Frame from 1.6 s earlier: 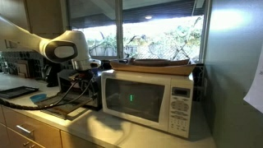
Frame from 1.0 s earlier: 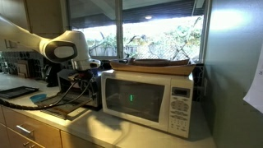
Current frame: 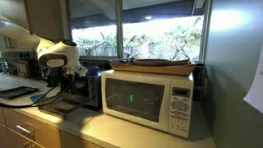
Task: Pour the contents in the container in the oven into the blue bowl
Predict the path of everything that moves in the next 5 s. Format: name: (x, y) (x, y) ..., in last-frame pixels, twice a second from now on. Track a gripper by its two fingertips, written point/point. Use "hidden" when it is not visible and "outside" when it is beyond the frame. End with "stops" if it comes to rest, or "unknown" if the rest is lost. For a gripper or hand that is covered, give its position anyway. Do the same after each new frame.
gripper: (74, 94)/(72, 85) (74, 94)/(72, 85) (75, 92)/(74, 82) (73, 92)/(72, 82) (73, 93)/(73, 82) (74, 92)/(74, 81) (75, 91)/(76, 82) (76, 91)/(77, 83) (79, 89)/(79, 84) (80, 89)/(80, 86) (81, 89)/(81, 87)

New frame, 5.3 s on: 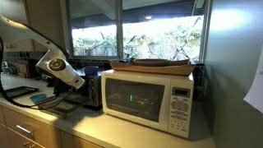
light purple bowl: hidden hidden (74, 84) (72, 81) (73, 77) (75, 69) (78, 61) (84, 60) (89, 60) (93, 61) (93, 61)
gripper: (81, 88)/(81, 86) (80, 91)/(79, 88) (76, 90)/(76, 88) (74, 87)/(73, 85) (76, 83)/(75, 81) (79, 74)/(78, 72) (82, 66)/(81, 64) (89, 63)/(88, 62) (93, 63)/(92, 62) (97, 64)/(96, 63) (98, 62)/(97, 61)

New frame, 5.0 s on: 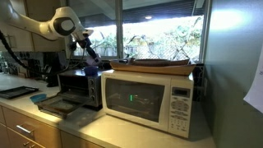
light purple bowl: (93, 61) (93, 60) (93, 59) (93, 57) (94, 54) (94, 53) (92, 53) (86, 53) (79, 55) (71, 57) (67, 60)
gripper: (98, 62)/(97, 61) (98, 61)/(97, 61) (97, 58)/(96, 58) (98, 55)/(97, 55) (99, 51)/(98, 51) (99, 49)/(98, 50) (97, 51)/(96, 51) (91, 54)/(89, 53) (77, 58)/(76, 56) (71, 60)/(71, 59) (70, 63)/(70, 61)

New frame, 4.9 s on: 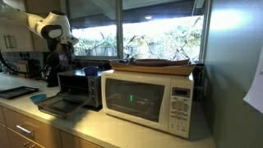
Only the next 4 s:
light purple bowl: (66, 59) (69, 62) (71, 65) (74, 68) stops
gripper: (70, 61)/(70, 60) (71, 67)/(71, 66) (73, 70)/(73, 69) (73, 72)/(74, 71) (73, 72)/(76, 67) (75, 67)/(78, 61) (76, 57)/(74, 52) (72, 53)/(66, 50) (72, 51)/(64, 49)

